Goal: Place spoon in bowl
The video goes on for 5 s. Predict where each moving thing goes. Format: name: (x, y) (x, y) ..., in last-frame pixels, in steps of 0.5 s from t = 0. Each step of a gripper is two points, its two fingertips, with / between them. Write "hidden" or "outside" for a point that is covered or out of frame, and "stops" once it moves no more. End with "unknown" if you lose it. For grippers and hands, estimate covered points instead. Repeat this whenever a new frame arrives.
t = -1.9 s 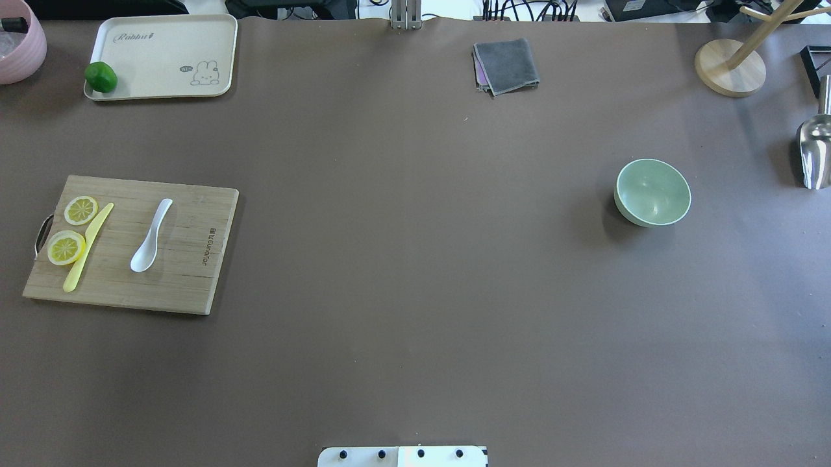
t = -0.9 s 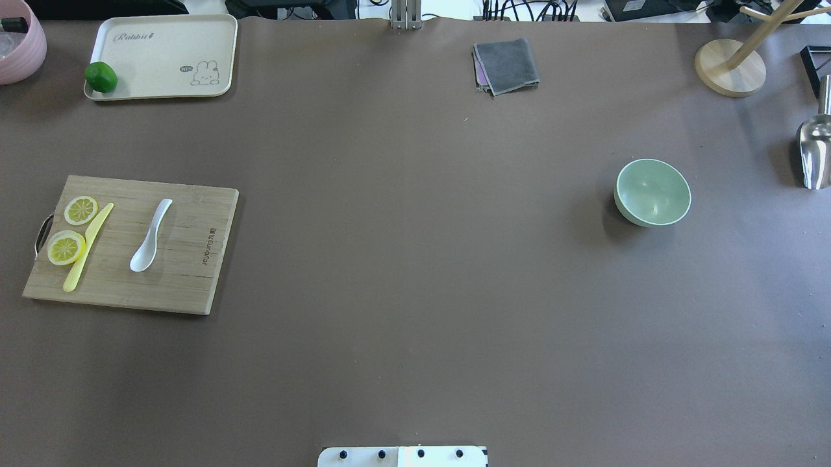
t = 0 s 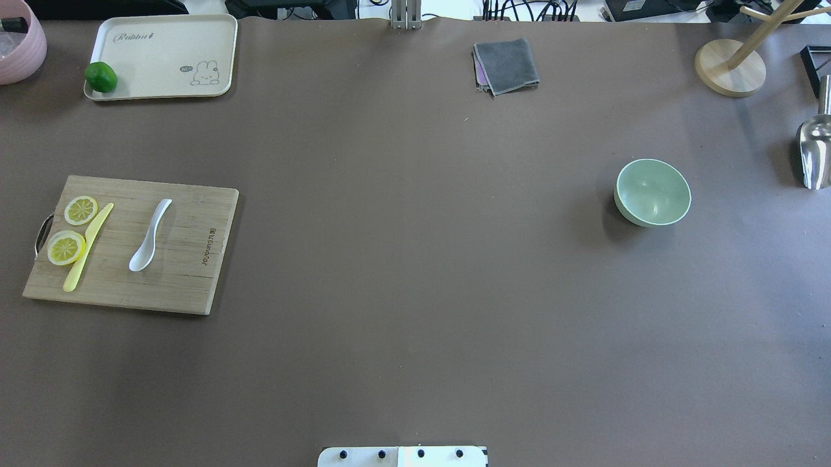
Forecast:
light green bowl: (652, 192) (652, 192) (652, 192) (652, 192) (652, 192) (652, 192) (650, 192) (632, 191) (555, 200) (449, 219) (424, 234)
robot's left gripper: outside outside outside outside/(41, 172) (45, 182)/(93, 178) (54, 184)/(102, 176) (54, 186)/(102, 177) (72, 201)/(122, 193) (109, 222)/(157, 219) (133, 223)/(175, 222) (140, 225)/(175, 225)
robot's right gripper: outside outside outside (770, 180)/(807, 173) (701, 192)/(737, 187) (672, 195)/(704, 191) (671, 192)/(682, 191) (656, 191)/(657, 191) (546, 206)/(547, 207) (480, 230)/(482, 230) (452, 249)/(454, 250)

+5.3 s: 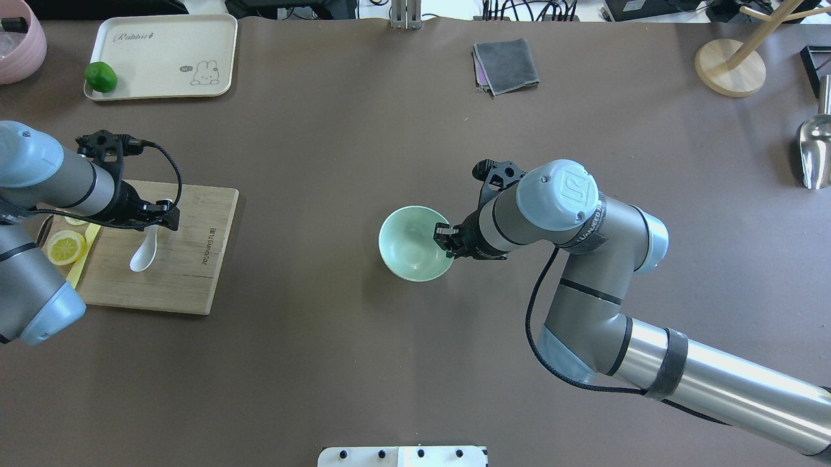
white ceramic spoon: (149, 239) (167, 237) (229, 223) (322, 247) (343, 254) (363, 261) (383, 267) stops
light green bowl: (417, 243) (405, 256) (389, 276) (383, 283) stops
robot's left gripper: (144, 225)/(174, 225) (161, 223)/(169, 223) (234, 201)/(243, 200) (323, 226)/(331, 225) (352, 245)/(373, 240) (294, 231)/(340, 221) (152, 187)/(197, 186) outside/(13, 181) outside outside outside
robot's right gripper: (447, 256)/(448, 256) (440, 263)/(442, 264) (422, 285)/(424, 285) (414, 269)/(443, 276) (456, 232)/(504, 247) (484, 217)/(531, 231) (595, 196)/(641, 202) (741, 181)/(786, 180) outside outside outside

